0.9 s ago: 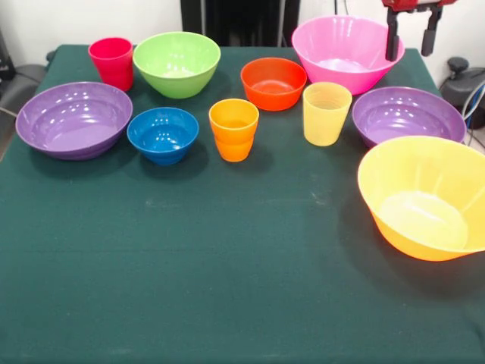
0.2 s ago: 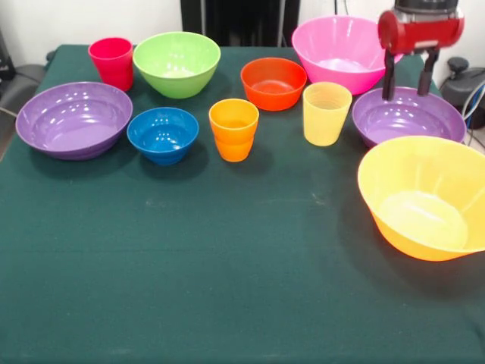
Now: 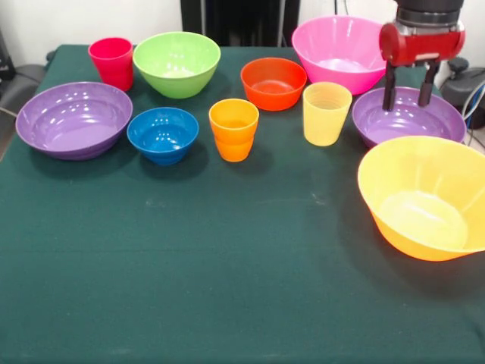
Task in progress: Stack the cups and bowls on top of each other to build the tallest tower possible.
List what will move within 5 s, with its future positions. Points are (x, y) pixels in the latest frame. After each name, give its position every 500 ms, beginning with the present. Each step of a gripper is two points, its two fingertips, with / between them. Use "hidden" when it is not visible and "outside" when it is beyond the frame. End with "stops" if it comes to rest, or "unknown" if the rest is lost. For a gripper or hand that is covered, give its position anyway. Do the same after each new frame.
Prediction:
large yellow bowl: (436, 197) (436, 197) (436, 197) (436, 197) (444, 198) (443, 208) (433, 213) (416, 214) (402, 214) (396, 214) (396, 214)
gripper: (424, 108)/(398, 112) (420, 124)/(392, 124) (450, 138)/(418, 137) (452, 175)/(424, 175) (435, 202)/(409, 201) (437, 227)/(410, 226) (426, 232)/(399, 231) (394, 230)/(368, 229) (367, 224)/(340, 222) (341, 218)/(313, 216) (327, 214)/(300, 212)

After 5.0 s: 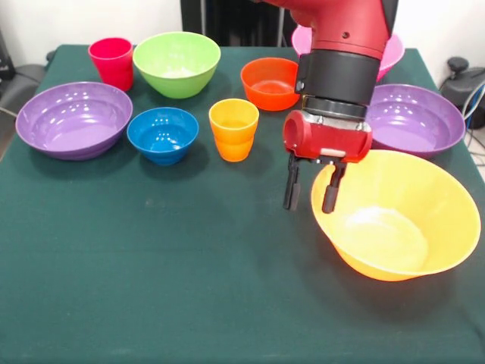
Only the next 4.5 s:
large yellow bowl: (396, 214) (396, 214) (396, 214) (395, 210) (391, 193) (396, 200) (386, 211) stops
gripper: (327, 209)/(299, 207) (340, 161)/(314, 159) (373, 148)/(346, 145) (378, 182)/(353, 181) (376, 200)/(352, 200) (377, 207)/(353, 207) (357, 204)/(332, 202) (328, 190)/(300, 187) (308, 193)/(280, 188) (322, 194)/(296, 190)

